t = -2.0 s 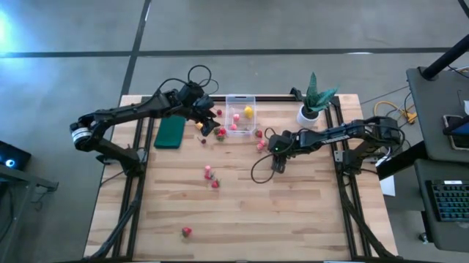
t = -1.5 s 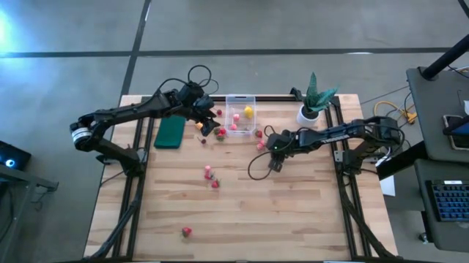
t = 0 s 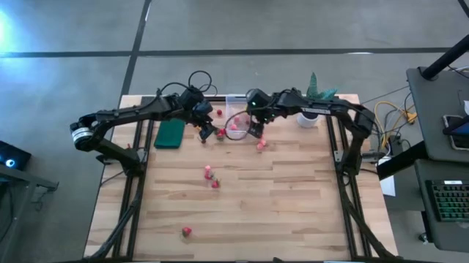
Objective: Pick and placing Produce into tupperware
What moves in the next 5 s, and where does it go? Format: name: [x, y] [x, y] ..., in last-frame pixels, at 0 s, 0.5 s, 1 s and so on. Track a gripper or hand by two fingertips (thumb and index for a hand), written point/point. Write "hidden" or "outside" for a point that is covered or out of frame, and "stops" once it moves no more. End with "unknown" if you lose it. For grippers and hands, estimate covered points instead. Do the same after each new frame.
dark purple berry: [203, 141] [203, 141] [203, 141] [203, 141] [203, 141] hidden hidden hidden hidden hidden [238, 126]
robot's left gripper: [213, 120]/[217, 128] [205, 128]/[208, 137] [204, 135]/[205, 144] [205, 136]/[206, 145] [205, 137]/[206, 143] [205, 140]/[205, 143] [210, 131]/[210, 133] [233, 106]/[234, 109] [235, 98]/[238, 106] [223, 108]/[227, 117] [212, 112]/[217, 121]
robot's right gripper: [252, 127]/[256, 118] [267, 139]/[272, 131] [270, 135]/[276, 128] [269, 134]/[275, 127] [268, 135]/[274, 128] [267, 135]/[274, 128] [267, 135]/[274, 128] [268, 134]/[274, 127] [270, 133]/[277, 127] [265, 137]/[271, 130] [260, 141]/[264, 132]

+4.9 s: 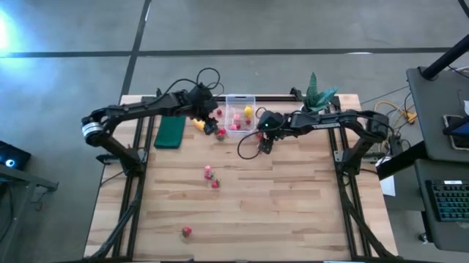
red strawberry: [259, 134] hidden hidden hidden hidden hidden hidden [242, 119] stops
yellow banana: [202, 125] [202, 125] [202, 125] [202, 125] [202, 125] [202, 125] [202, 125] [202, 125] [202, 126] [202, 126] [216, 113]
human hand: outside outside outside outside outside outside outside outside [182, 262]/[180, 256] [181, 262]/[179, 256] [195, 262]/[194, 256]
robot's left gripper: [213, 112]/[218, 121] [215, 108]/[220, 117] [217, 106]/[222, 115] [217, 106]/[221, 115] [217, 106]/[221, 115] [213, 110]/[218, 119] [206, 117]/[206, 128] [205, 123]/[202, 133] [204, 122]/[201, 131] [202, 123]/[199, 130] [207, 112]/[205, 118]
robot's right gripper: [260, 140]/[265, 132] [254, 137]/[259, 128] [255, 137]/[259, 130] [257, 136]/[260, 132] [259, 126]/[262, 122] [243, 111]/[246, 106] [243, 108]/[249, 98] [262, 103]/[271, 93] [270, 115]/[279, 106] stops

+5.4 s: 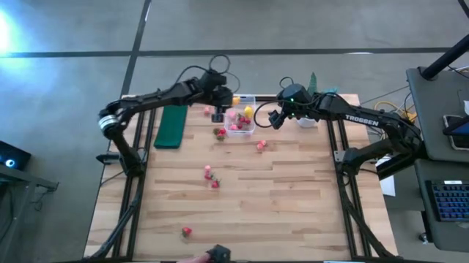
yellow banana: [231, 99] [243, 104] [234, 119] stops
human hand: [209, 261]/[209, 255] [227, 254]/[221, 246] [219, 258]/[213, 248] outside outside outside outside outside outside outside outside
robot's left gripper: [233, 99]/[232, 106] [243, 101]/[244, 108] [226, 102]/[228, 112] [211, 107]/[214, 118] [206, 110]/[209, 121] [208, 110]/[211, 120] stops
robot's right gripper: [269, 114]/[278, 106] [268, 115]/[277, 107] [271, 135]/[277, 123] [267, 144]/[272, 135] [264, 148]/[266, 138] [261, 147]/[261, 138] [262, 149]/[262, 140] stops

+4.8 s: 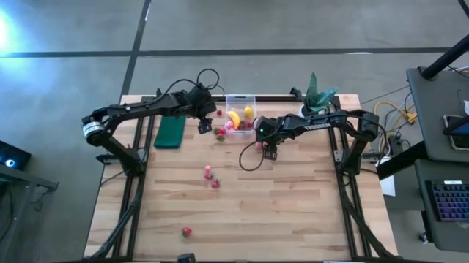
human hand: outside outside outside outside outside outside [191, 256]/[192, 248] [192, 255]/[193, 245] [192, 252]/[195, 242] stops
robot's left gripper: [209, 107]/[212, 118] [209, 108]/[212, 118] [209, 108]/[212, 118] [209, 108]/[212, 118] [208, 107]/[212, 117] [215, 113]/[216, 123] [219, 108]/[220, 117] stops
robot's right gripper: [265, 148]/[266, 140] [264, 146]/[265, 141] [264, 144]/[265, 141] [250, 116]/[252, 113] [245, 113]/[249, 106] [263, 117]/[268, 109] [285, 126]/[292, 118] [290, 126]/[297, 120] [288, 114]/[295, 106] [288, 104]/[296, 95] [289, 102]/[297, 94]

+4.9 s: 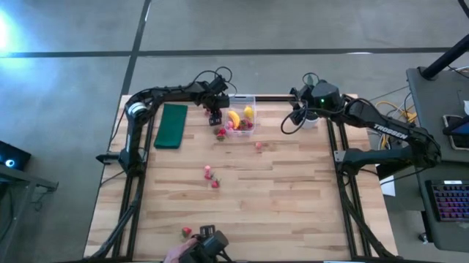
human hand: [192, 249]/[196, 239] [192, 249]/[196, 239] [201, 252]/[199, 245] [213, 254]/[209, 243] [200, 259]/[197, 249] outside outside outside outside outside outside
robot's left gripper: [219, 108]/[220, 116] [221, 108]/[221, 112] [223, 98]/[223, 102] [233, 95]/[235, 101] [224, 97]/[227, 107] [209, 111]/[211, 121] [207, 105]/[210, 115] [205, 107]/[208, 117] [205, 106]/[208, 116] [205, 106]/[208, 116] [203, 103]/[206, 113]
robot's right gripper: [289, 102]/[297, 93] [289, 102]/[297, 94] [290, 102]/[298, 93] [287, 103]/[294, 95] [278, 115]/[283, 105] [270, 141]/[272, 131] [262, 149]/[264, 140] [255, 149]/[257, 140] [258, 149]/[259, 144] [257, 146]/[258, 142] [250, 114]/[253, 109]

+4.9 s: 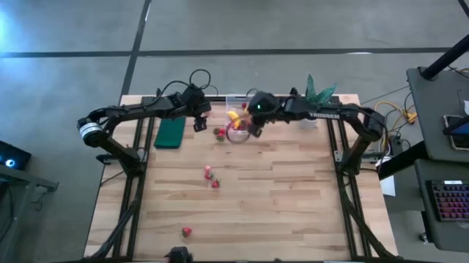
pink peach: [207, 111] [207, 111] [207, 111] [207, 111] [207, 111] [207, 111] [208, 109] [223, 103] [238, 105] [240, 109] [240, 109]
robot's left gripper: [204, 104]/[207, 114] [203, 101]/[206, 112] [205, 103]/[209, 109] [206, 107]/[208, 115] [205, 105]/[207, 113] [207, 108]/[209, 115] [207, 110]/[208, 113] [230, 92]/[230, 96] [234, 94]/[236, 102] [214, 113]/[215, 122] [203, 138]/[202, 147]
robot's right gripper: [252, 119]/[254, 115] [245, 111]/[250, 102] [260, 111]/[265, 101] [269, 116]/[275, 107] [274, 119]/[281, 111] [276, 121]/[283, 112] [277, 120]/[283, 111] [275, 118]/[282, 110] stops

